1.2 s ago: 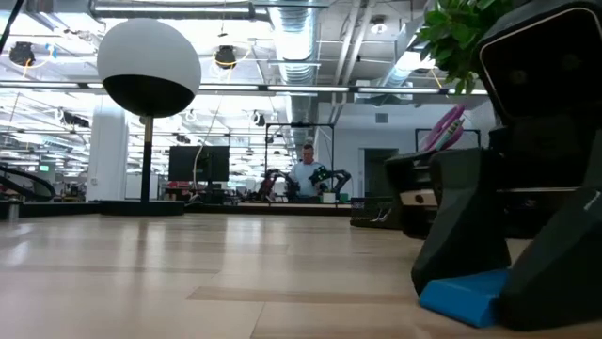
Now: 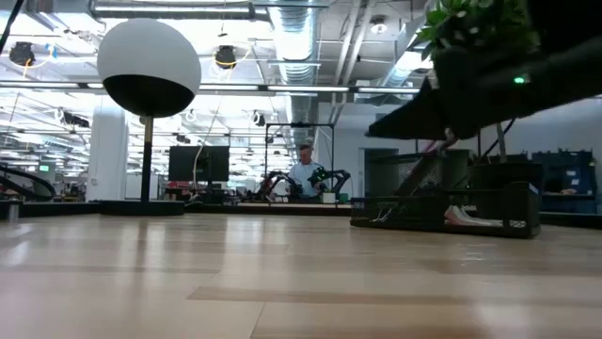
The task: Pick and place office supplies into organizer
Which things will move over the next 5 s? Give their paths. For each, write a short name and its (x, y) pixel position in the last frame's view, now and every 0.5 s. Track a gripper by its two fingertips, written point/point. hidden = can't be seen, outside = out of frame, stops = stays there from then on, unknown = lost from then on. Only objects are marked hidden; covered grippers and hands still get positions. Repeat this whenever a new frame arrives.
blue eraser: (384, 126) (382, 160) (380, 194) (379, 214) stops
robot's left gripper: outside outside outside outside outside outside outside outside outside (119, 11)/outside (89, 36)/(32, 8)
robot's right gripper: (371, 139)/(373, 140) (376, 178)/(381, 177) (362, 188)/(374, 182) (350, 154)/(367, 152) (378, 18)/(389, 19) outside outside outside outside (514, 32)/(503, 46) (507, 72)/(497, 83)

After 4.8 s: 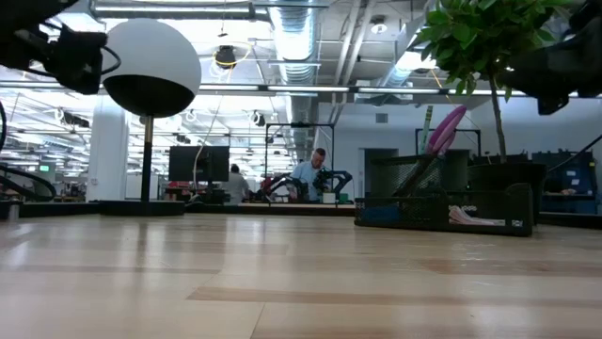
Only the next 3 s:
robot's left gripper: (106, 35)/(62, 3) (113, 63)/(76, 49) (119, 67)/(87, 54) stops

